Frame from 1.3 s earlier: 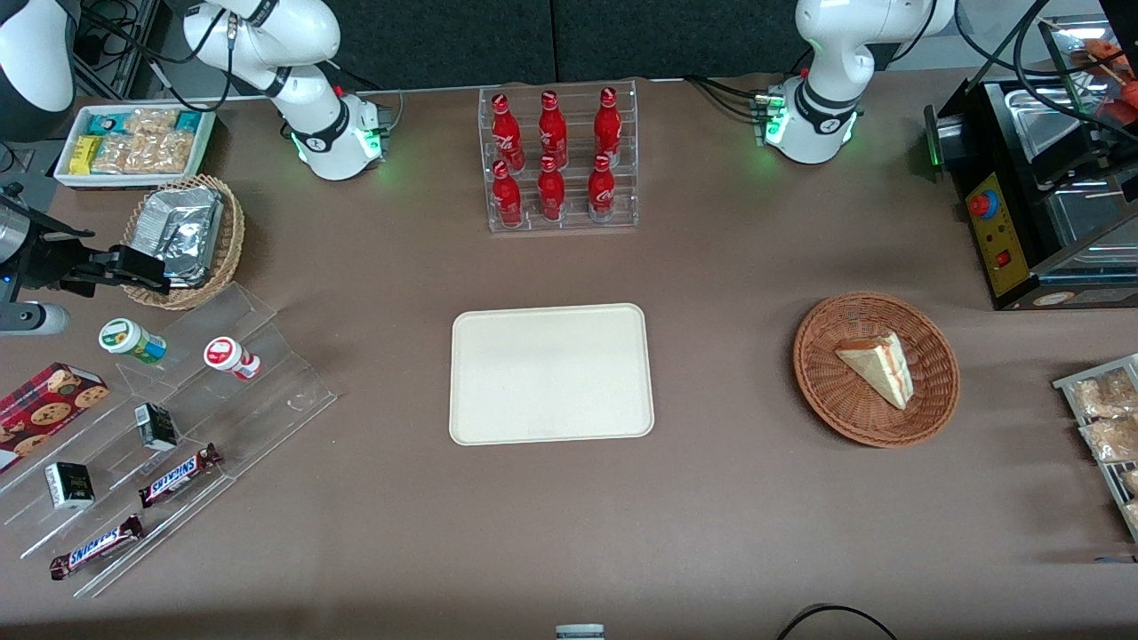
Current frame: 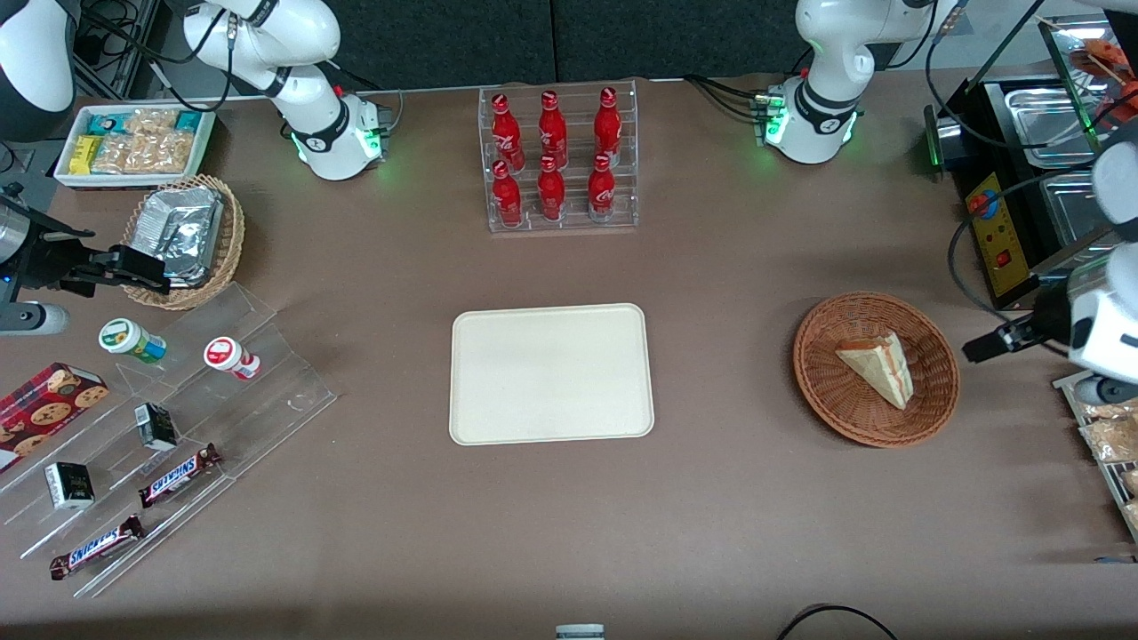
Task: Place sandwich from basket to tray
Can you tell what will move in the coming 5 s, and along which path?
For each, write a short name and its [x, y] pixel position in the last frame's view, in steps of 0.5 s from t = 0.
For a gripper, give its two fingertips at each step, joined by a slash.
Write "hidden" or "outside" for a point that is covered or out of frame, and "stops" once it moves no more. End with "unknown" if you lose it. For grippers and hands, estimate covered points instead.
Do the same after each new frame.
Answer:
triangular sandwich: [880, 366] [880, 366] [880, 366] [880, 366] [880, 366] [880, 366] [885, 365] [883, 358] [834, 350] [706, 352] [620, 357]
gripper: [971, 353]/[1029, 329] [919, 386]/[956, 349] [890, 367]/[921, 333] [884, 360]/[910, 325] [873, 364]/[897, 330] [869, 369]/[889, 339] [876, 363]/[884, 352] [891, 338]/[899, 330] [825, 326]/[836, 319] [688, 321]/[700, 317] [613, 327]/[624, 325]

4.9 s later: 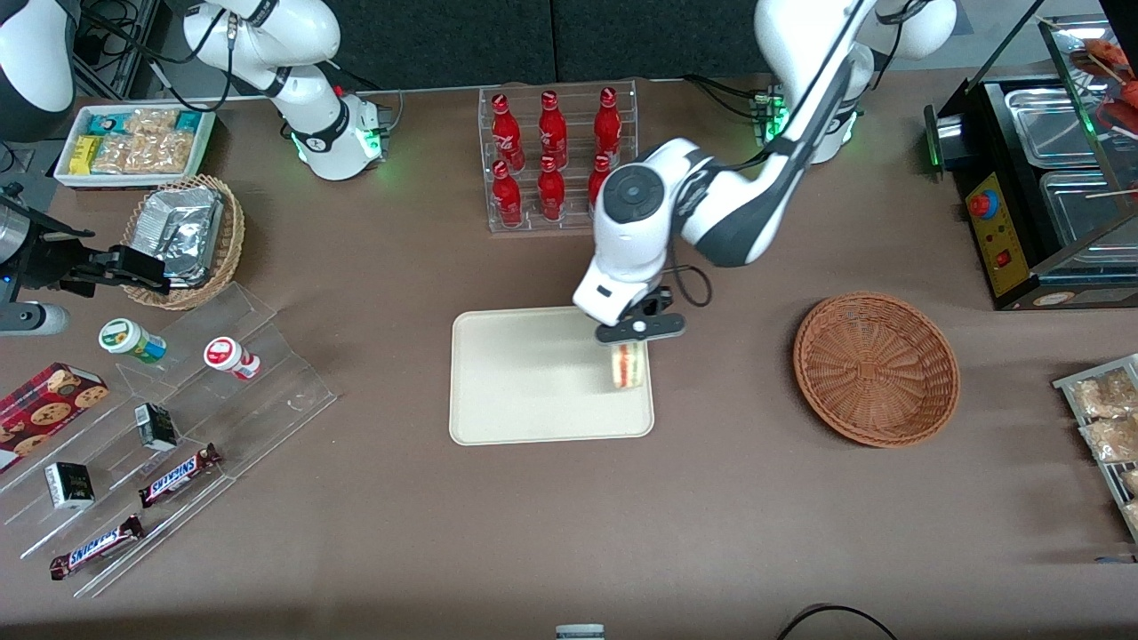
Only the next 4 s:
triangular sandwich: [626, 357] [600, 357] [591, 357] stops
gripper: [620, 327]/[632, 325] [596, 328]/[606, 327] [583, 337]/[594, 336] [577, 339]/[595, 337] [568, 348]/[617, 339] [630, 349]/[683, 329] [792, 341]/[854, 315] [925, 282]/[1001, 267] [1023, 196]/[1107, 194]

